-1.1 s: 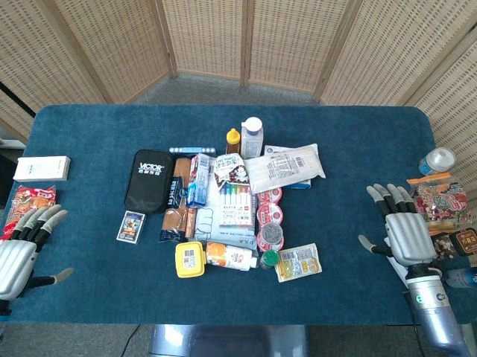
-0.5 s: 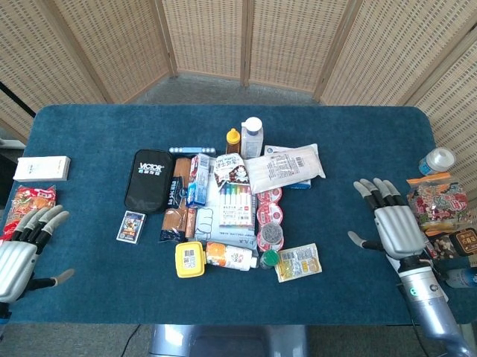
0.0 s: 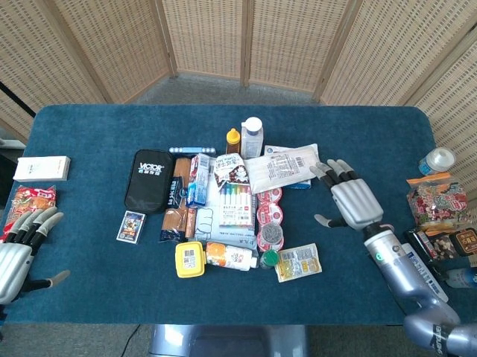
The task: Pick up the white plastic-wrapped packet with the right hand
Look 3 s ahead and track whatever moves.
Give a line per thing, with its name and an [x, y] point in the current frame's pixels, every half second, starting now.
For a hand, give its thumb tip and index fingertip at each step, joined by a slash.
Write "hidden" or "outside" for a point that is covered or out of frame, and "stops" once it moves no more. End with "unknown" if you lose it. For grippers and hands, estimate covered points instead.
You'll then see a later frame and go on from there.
white plastic-wrapped packet: [285, 168] [285, 168] [285, 168] [285, 168] [285, 170] [287, 177] [297, 175]
right hand: [315, 216]/[310, 168] [290, 203]/[279, 158] [283, 195]/[271, 155] [288, 191]/[281, 154] [291, 189]/[287, 156] [294, 189]/[292, 162] [306, 188]/[301, 156]

